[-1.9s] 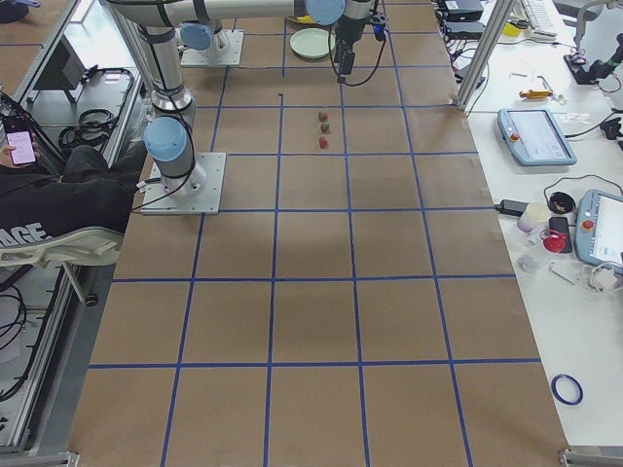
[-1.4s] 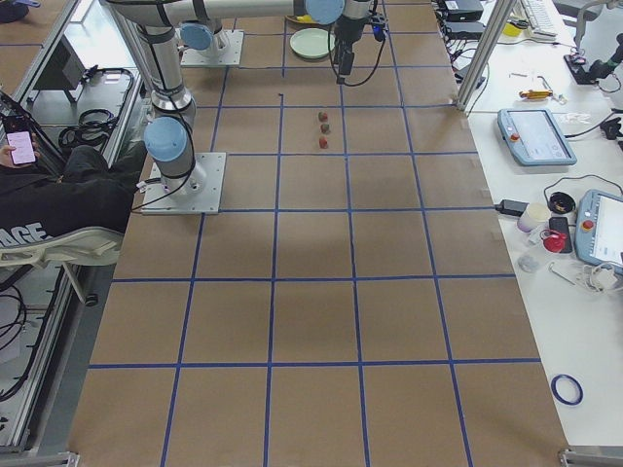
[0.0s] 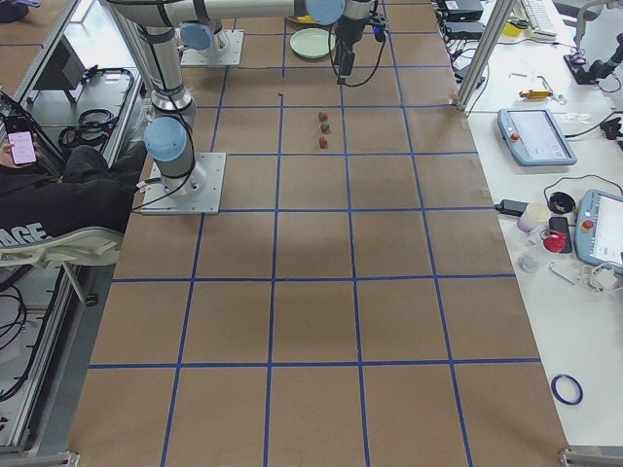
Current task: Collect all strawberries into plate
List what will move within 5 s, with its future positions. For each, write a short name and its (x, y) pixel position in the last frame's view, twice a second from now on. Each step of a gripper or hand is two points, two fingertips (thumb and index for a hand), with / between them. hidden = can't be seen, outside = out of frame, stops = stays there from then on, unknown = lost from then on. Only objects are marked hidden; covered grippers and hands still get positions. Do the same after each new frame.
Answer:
red strawberry: (323, 143) (323, 143) (323, 143) (323, 143) (323, 143) (323, 143) (323, 143) (323, 143) (323, 143) (324, 142) (334, 136)
person's hand: (14, 145)/(37, 145) (11, 140)/(37, 145) (10, 140)/(37, 145) (10, 139)/(38, 145) (10, 139)/(38, 145) (10, 139)/(38, 145) (10, 139)/(38, 145) (13, 142)/(38, 145) (19, 146)/(39, 145) (24, 150)/(40, 145) (25, 150)/(41, 145)
robot's left gripper: outside/(331, 5) outside/(329, 10) (326, 1)/(327, 13) (324, 3)/(325, 16) (326, 4)/(328, 17) stops
robot's right gripper: (337, 66)/(340, 84) (337, 67)/(341, 84) (335, 74)/(339, 92) (334, 90)/(339, 108) (326, 102)/(333, 120) (319, 116)/(328, 132) (320, 123)/(329, 139) (321, 128)/(331, 143) (320, 133)/(330, 147) (321, 139)/(327, 146) (329, 136)/(333, 142)

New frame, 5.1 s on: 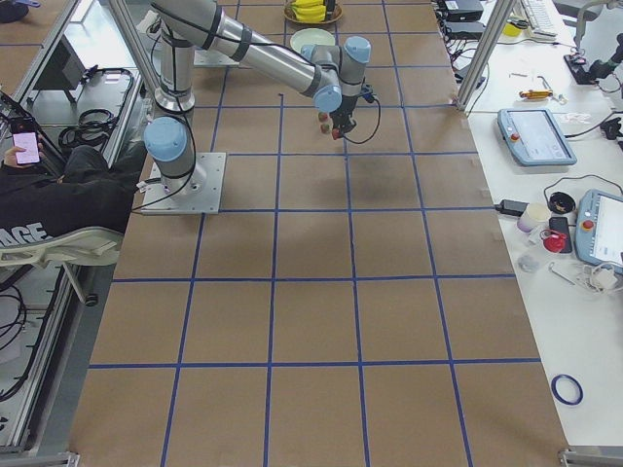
red strawberry: (336, 134) (337, 113) (337, 92) (327, 87) (324, 90) (321, 94) (319, 98) (318, 98) (318, 98) hidden hidden
robot's right gripper: (334, 132)/(339, 138) (345, 108)/(350, 114) (334, 86)/(338, 91) (326, 83)/(329, 89) (322, 87)/(325, 93) (319, 89)/(322, 96) (319, 83)/(325, 97) (325, 74)/(335, 89) (332, 93)/(340, 109) (328, 109)/(326, 125) (326, 111)/(319, 126)

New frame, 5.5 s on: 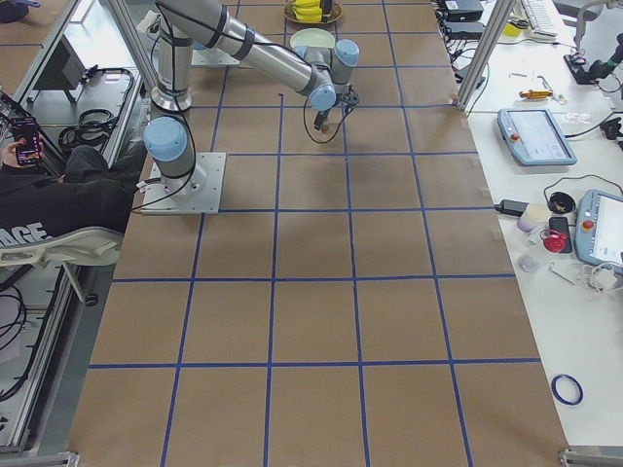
dark red strawberry: (325, 127) (325, 127) (325, 127) (330, 122) (338, 112) (347, 102) (345, 90) (332, 76) (323, 73) (319, 81) (318, 83)
person's hand: (23, 142)/(42, 145) (24, 142)/(42, 145) (24, 143)/(43, 145) (25, 143)/(43, 145) (25, 143)/(43, 145) (25, 143)/(44, 145) (24, 143)/(44, 145) (22, 144)/(45, 145) (23, 144)/(45, 145) (27, 144)/(48, 145) (41, 147)/(63, 149)
robot's right gripper: (325, 114)/(317, 129) (324, 118)/(316, 131) (324, 119)/(317, 131) (323, 123)/(317, 133) (325, 126)/(322, 131) (343, 111)/(341, 116) (343, 84)/(341, 89) (327, 71)/(326, 76) (319, 72)/(319, 77) (314, 80)/(314, 85) (313, 80)/(312, 86)

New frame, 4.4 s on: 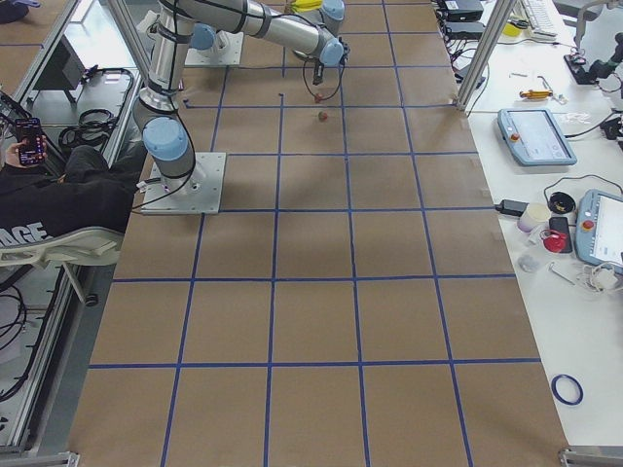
person's hand: (25, 143)/(46, 145) (39, 147)/(61, 148) (53, 150)/(75, 152) (62, 155)/(85, 156) (66, 161)/(89, 161) (69, 167)/(92, 166) stops
robot's right gripper: (315, 79)/(314, 85) (313, 80)/(312, 86) (314, 72)/(312, 86) (327, 65)/(325, 82) (329, 84)/(331, 101) (319, 103)/(324, 119) (320, 109)/(325, 124) (316, 112)/(322, 127) (316, 115)/(320, 128) (320, 119)/(321, 123) (335, 107)/(336, 111)

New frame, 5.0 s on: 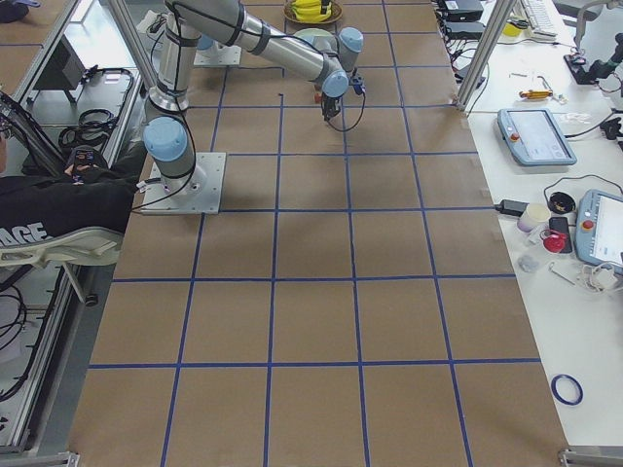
red strawberry: (326, 115) (337, 89) (331, 79) (323, 70) (320, 71) (317, 74) stops
person's hand: (70, 168)/(93, 167) (68, 169)/(92, 167) (84, 155)/(100, 154) (101, 138)/(110, 139) outside outside outside outside outside outside outside
robot's left gripper: (322, 2)/(323, 15) outside/(325, 12) outside/(327, 3) stops
robot's right gripper: (334, 107)/(336, 112) (338, 90)/(340, 94) (330, 71)/(331, 76) (321, 68)/(322, 73) (316, 68)/(317, 73) (312, 71)/(313, 75) (310, 71)/(312, 76) (309, 68)/(311, 77) (311, 58)/(315, 73) (316, 52)/(321, 68) (330, 59)/(333, 76)

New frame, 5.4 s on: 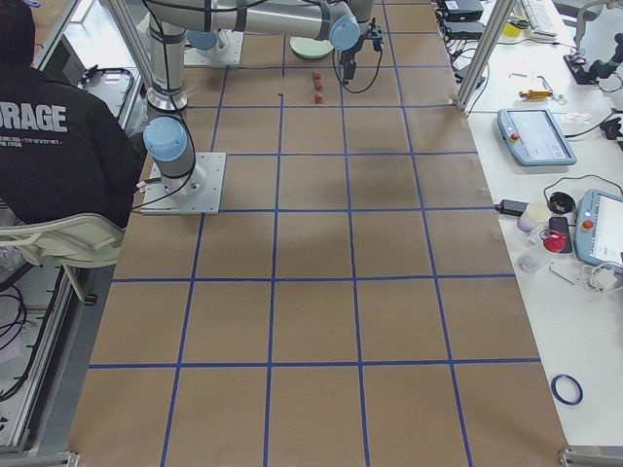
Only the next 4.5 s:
person's hand: outside outside outside outside outside (84, 106)/(97, 102) (60, 91)/(71, 89) (50, 91)/(62, 87) (47, 95)/(61, 90) (44, 94)/(59, 90)
robot's left gripper: outside/(326, 4) outside/(327, 5) outside/(327, 9) outside/(328, 9) (325, 10)/(327, 22) (323, 35)/(324, 46) (327, 53)/(328, 64) (324, 63)/(325, 73) (321, 69)/(322, 77) (317, 72)/(318, 80)
robot's right gripper: (342, 65)/(344, 84) (346, 74)/(349, 92) (346, 72)/(349, 88) (339, 69)/(341, 86) (338, 75)/(340, 92) (337, 80)/(339, 97) (334, 86)/(335, 103) (333, 90)/(335, 107) stops

